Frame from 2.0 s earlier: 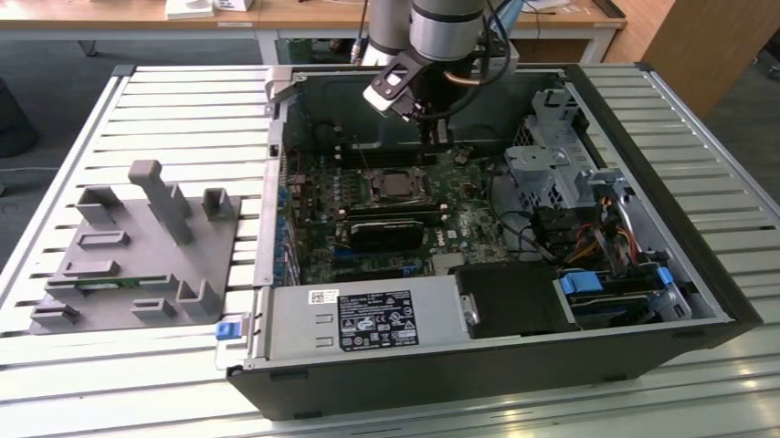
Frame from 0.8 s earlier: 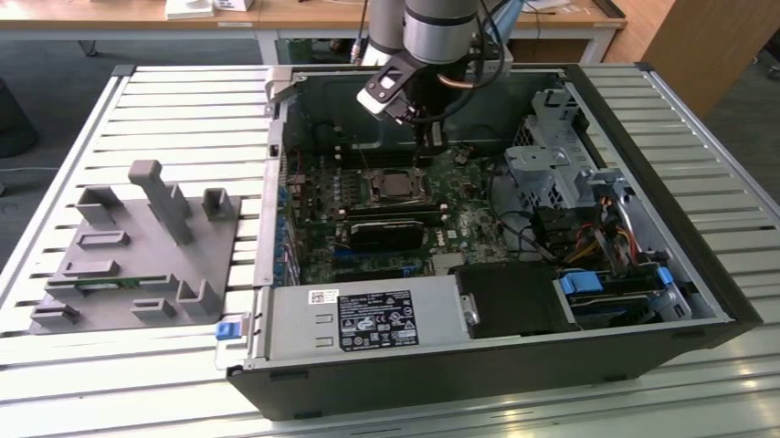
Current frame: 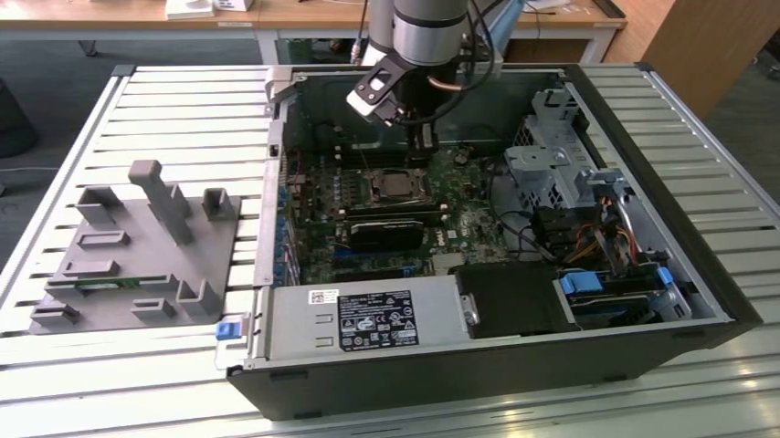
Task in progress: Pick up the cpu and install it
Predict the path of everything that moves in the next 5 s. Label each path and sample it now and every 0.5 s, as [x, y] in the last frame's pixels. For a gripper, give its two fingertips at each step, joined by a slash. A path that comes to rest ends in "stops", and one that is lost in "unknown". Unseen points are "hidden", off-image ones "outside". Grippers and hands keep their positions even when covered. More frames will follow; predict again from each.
metal CPU socket lever: [412, 161] [409, 161] [407, 162] [405, 163] [402, 164] [400, 165] [399, 167] stops
gripper: [414, 173]/[414, 173] [408, 175]/[408, 175] [404, 177]/[404, 177] [402, 178]/[402, 178] [398, 179]/[398, 179] [393, 180]/[393, 180] [388, 182]/[388, 181] [385, 184]/[385, 183] stops

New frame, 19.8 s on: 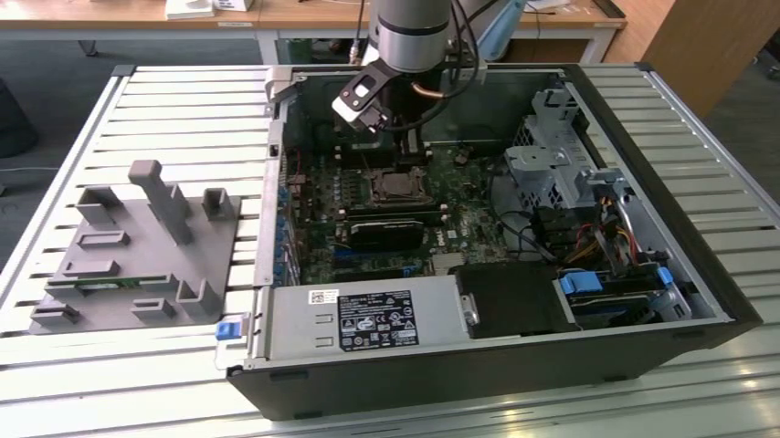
gripper: [402, 177]/[402, 177] [402, 176]/[402, 176] [402, 174]/[402, 174] [403, 172]/[403, 172] [403, 169]/[403, 169] [403, 165]/[403, 165] stops

